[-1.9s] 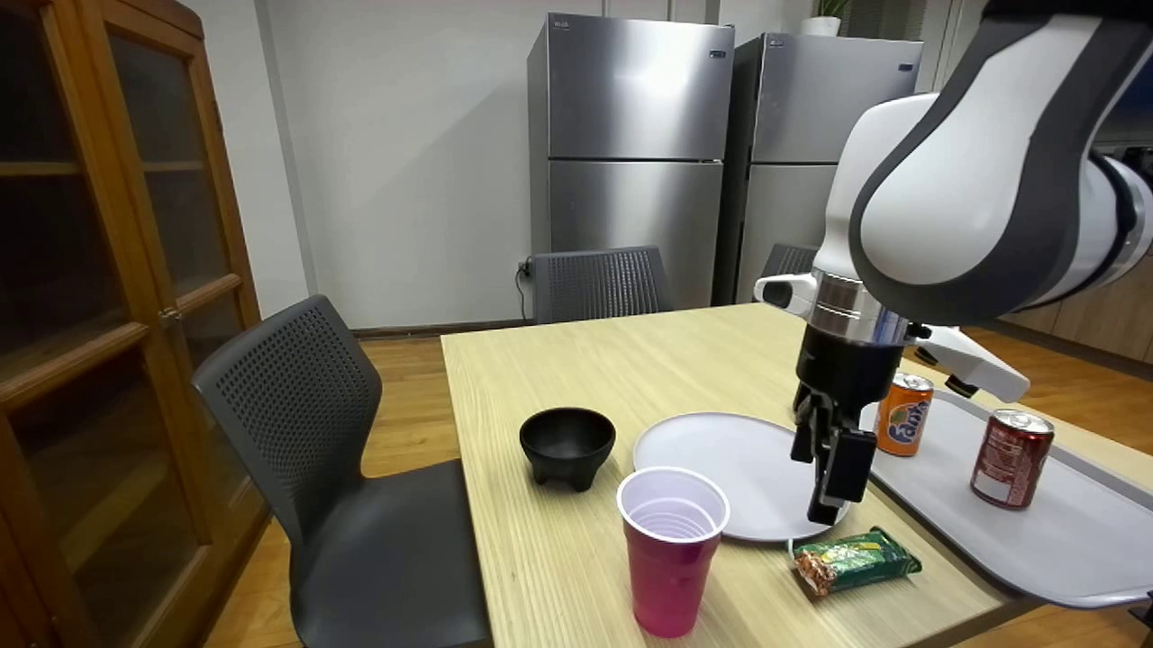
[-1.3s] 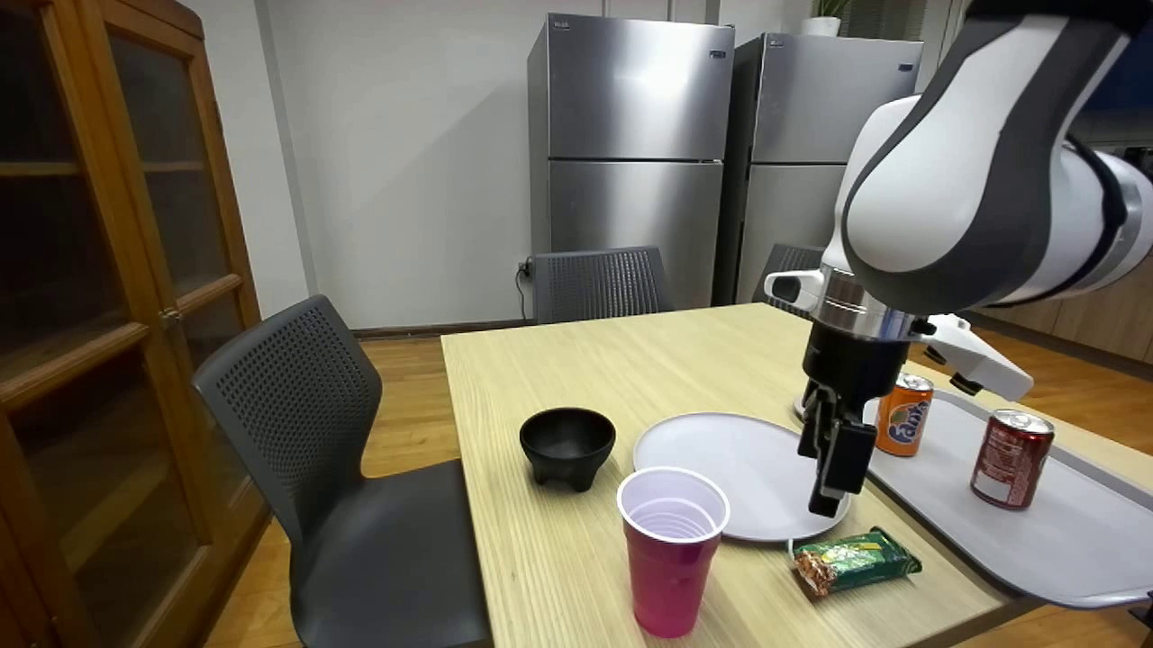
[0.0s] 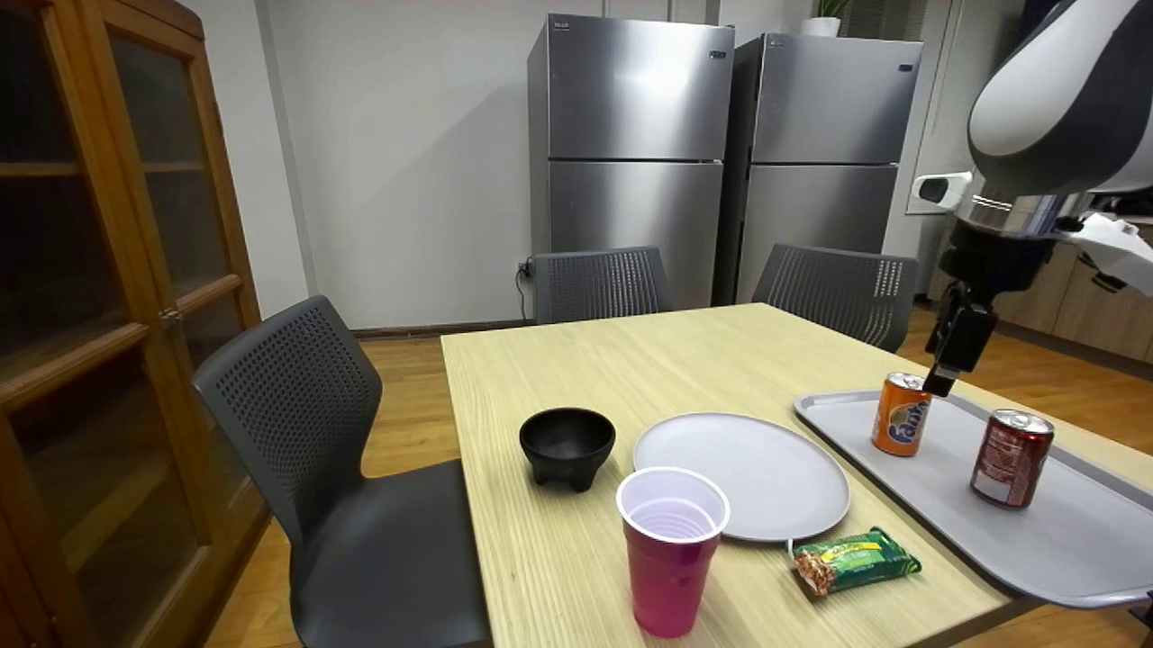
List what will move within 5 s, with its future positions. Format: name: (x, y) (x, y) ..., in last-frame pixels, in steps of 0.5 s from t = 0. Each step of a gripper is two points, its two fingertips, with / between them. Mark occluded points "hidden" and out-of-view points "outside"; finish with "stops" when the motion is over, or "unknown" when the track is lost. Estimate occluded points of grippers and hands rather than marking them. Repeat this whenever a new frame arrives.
gripper: (931, 353)/(935, 392) (967, 362)/(959, 395) (964, 361)/(956, 393) (988, 374)/(966, 401) (1037, 374)/(998, 396) (1054, 384)/(1007, 402) (1051, 406)/(1001, 421) (1038, 422)/(992, 437) (1033, 432)/(989, 447) (1030, 435)/(987, 449) (1022, 442)/(995, 453)

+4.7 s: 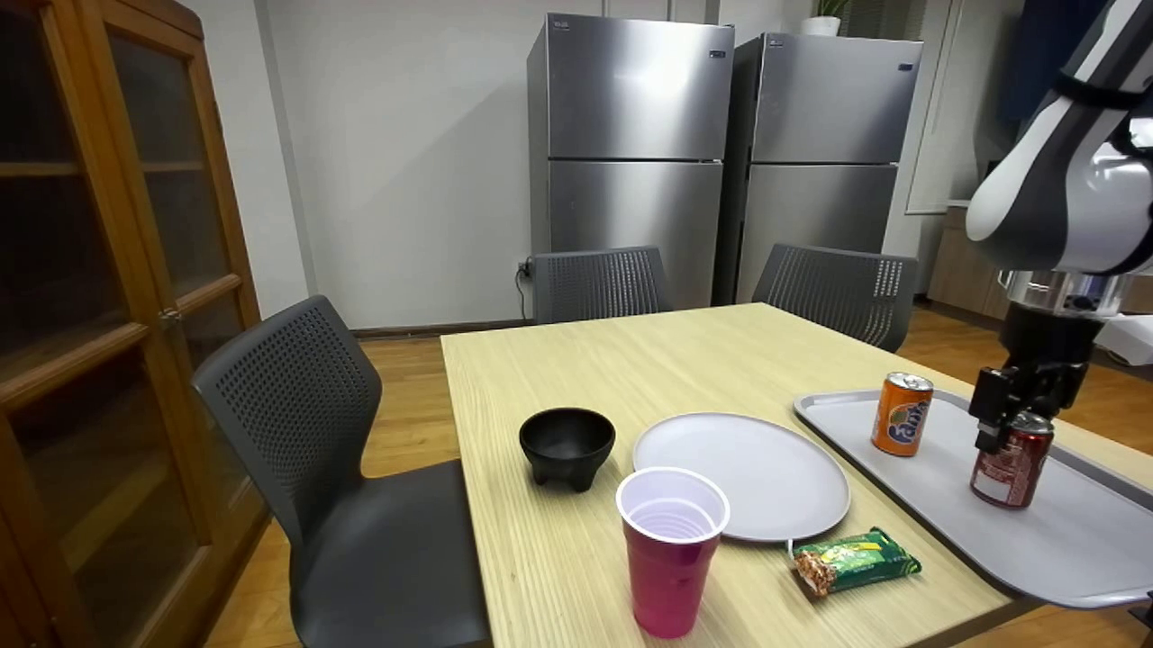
dark red soda can: (1012, 459) (1009, 459) (997, 444) (992, 434) (942, 435) (897, 437) (862, 435) (828, 437) (787, 448) (752, 456) (733, 466)
gripper: (1027, 438)/(990, 451) (1022, 441)/(995, 453) (1004, 424)/(984, 438) (996, 410)/(982, 427) (960, 410)/(950, 428) (890, 417)/(885, 437) (862, 412)/(857, 432) (827, 414)/(824, 435) (785, 425)/(784, 449) (749, 433)/(748, 459) (730, 443)/(729, 470)

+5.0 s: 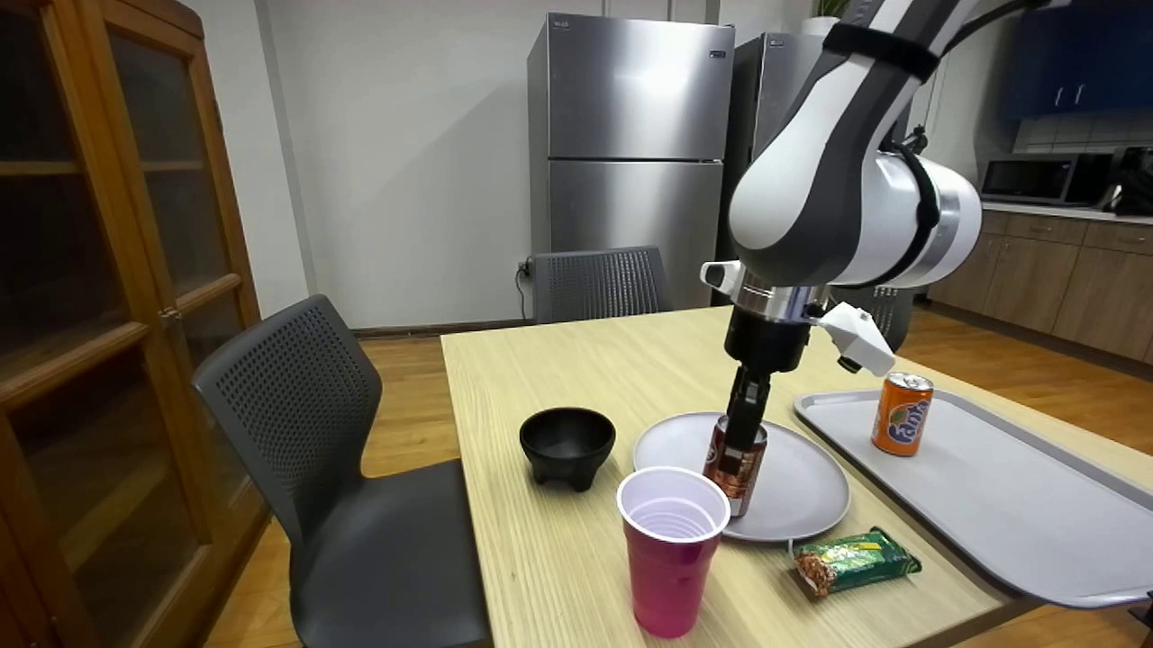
gripper: (730, 443)/(729, 470) (728, 433)/(725, 470) (728, 412)/(722, 450) (724, 365)/(714, 399) (727, 340)/(716, 370) (777, 326)/(770, 353) (794, 321)/(788, 346) (795, 321)/(788, 347) (795, 321)/(788, 347) (797, 322)/(790, 348) (832, 316)/(814, 338)

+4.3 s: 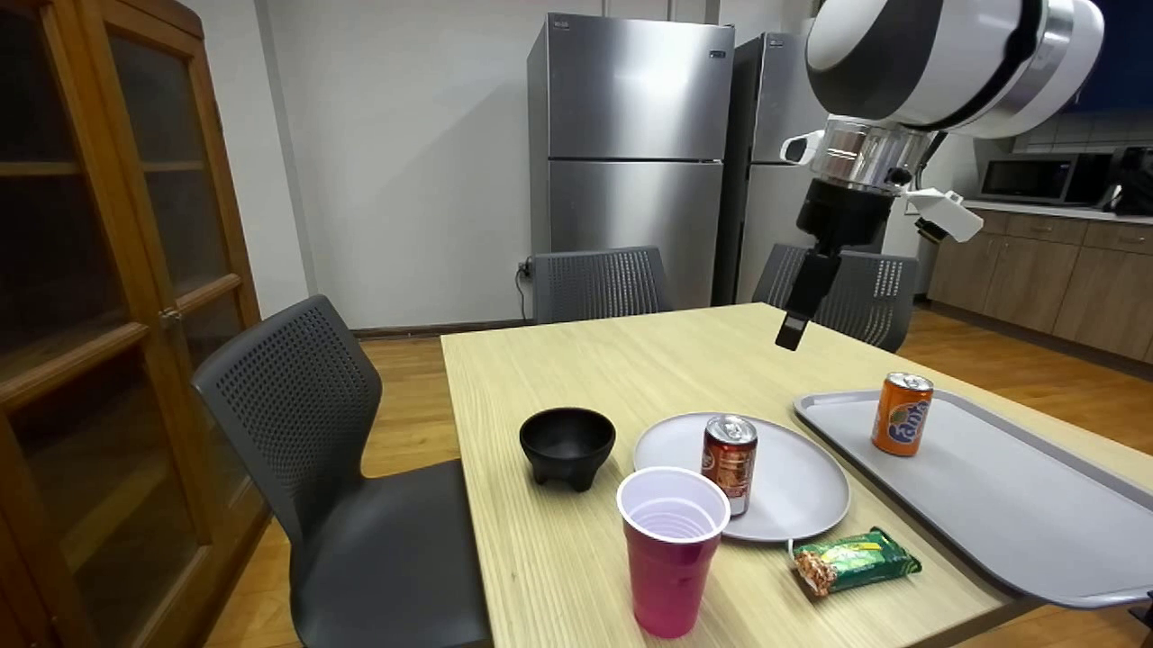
gripper: (795, 321)/(788, 347) (811, 320)/(801, 345) (866, 315)/(839, 334) (920, 316)/(878, 332) (944, 328)/(893, 339) (947, 345)/(893, 354) (939, 348)/(885, 356) (939, 349)/(885, 357) (942, 368)/(889, 377) (940, 385)/(888, 394) (939, 394)/(887, 405)

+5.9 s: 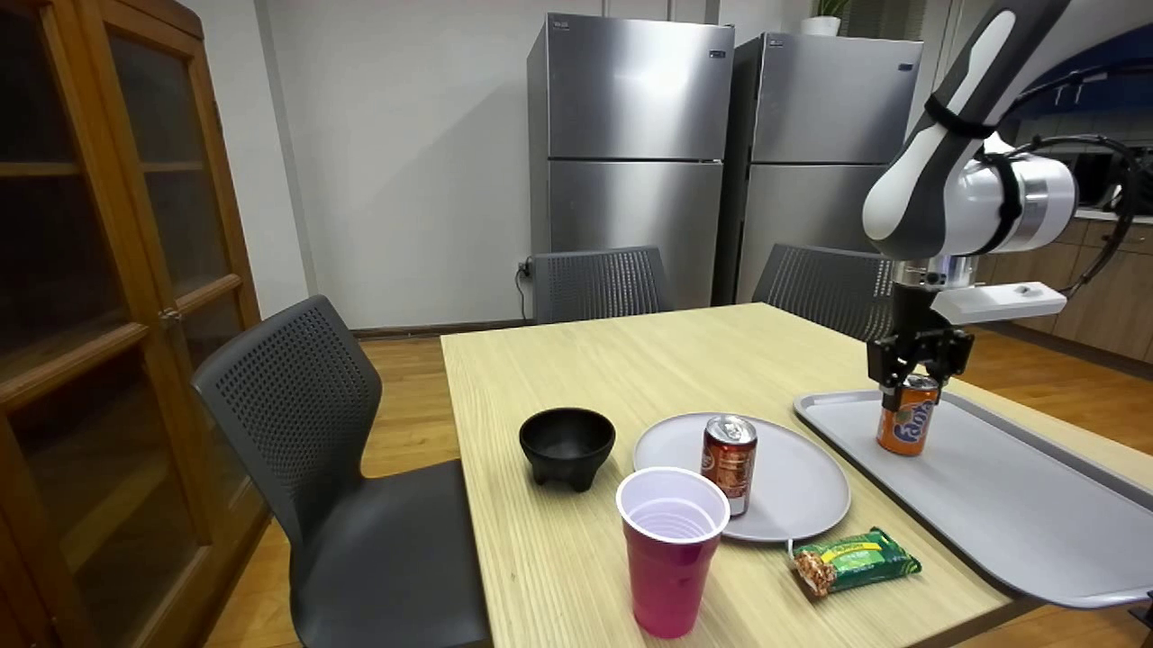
orange Fanta can: (908, 416) (906, 402) (899, 385) (859, 384) (820, 383) (795, 392) (780, 412) (771, 419) stops
gripper: (928, 403)/(894, 410) (927, 391)/(893, 397) (921, 375)/(885, 381) (877, 371)/(842, 376) (840, 372)/(805, 379) (816, 379)/(780, 387) (800, 400)/(764, 408) (787, 410)/(752, 418) (796, 394)/(742, 406) (803, 359)/(747, 371) (802, 330)/(746, 340)

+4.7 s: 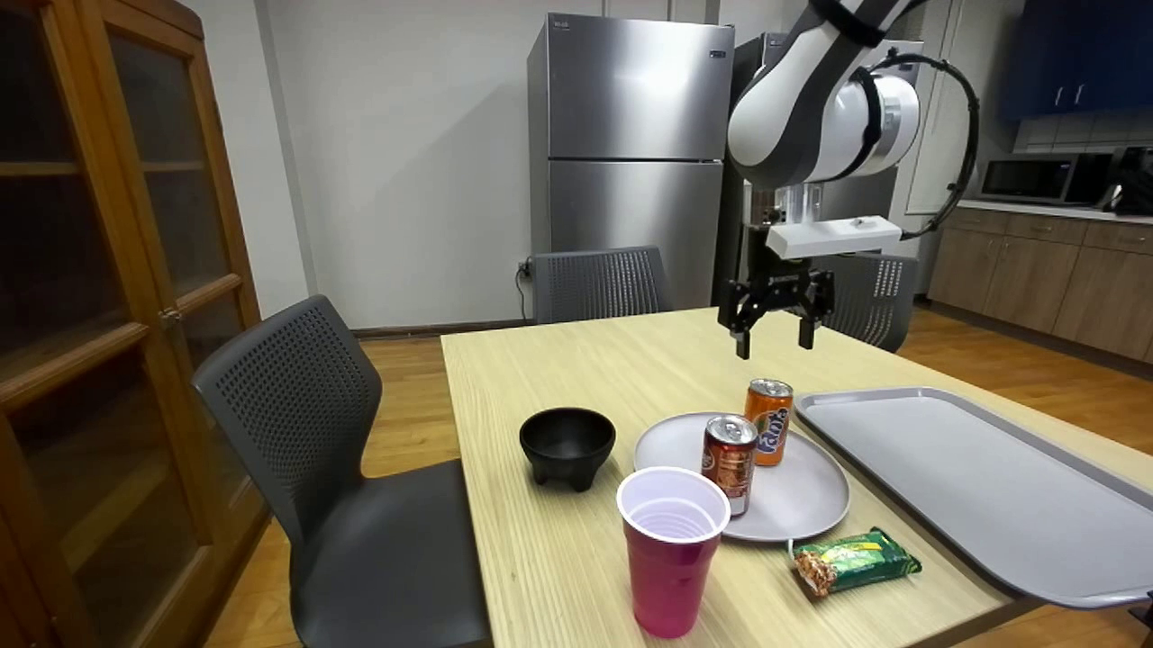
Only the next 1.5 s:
gripper: (802, 348)/(747, 359) (806, 322)/(750, 332) (840, 315)/(781, 325) (878, 309)/(817, 318)

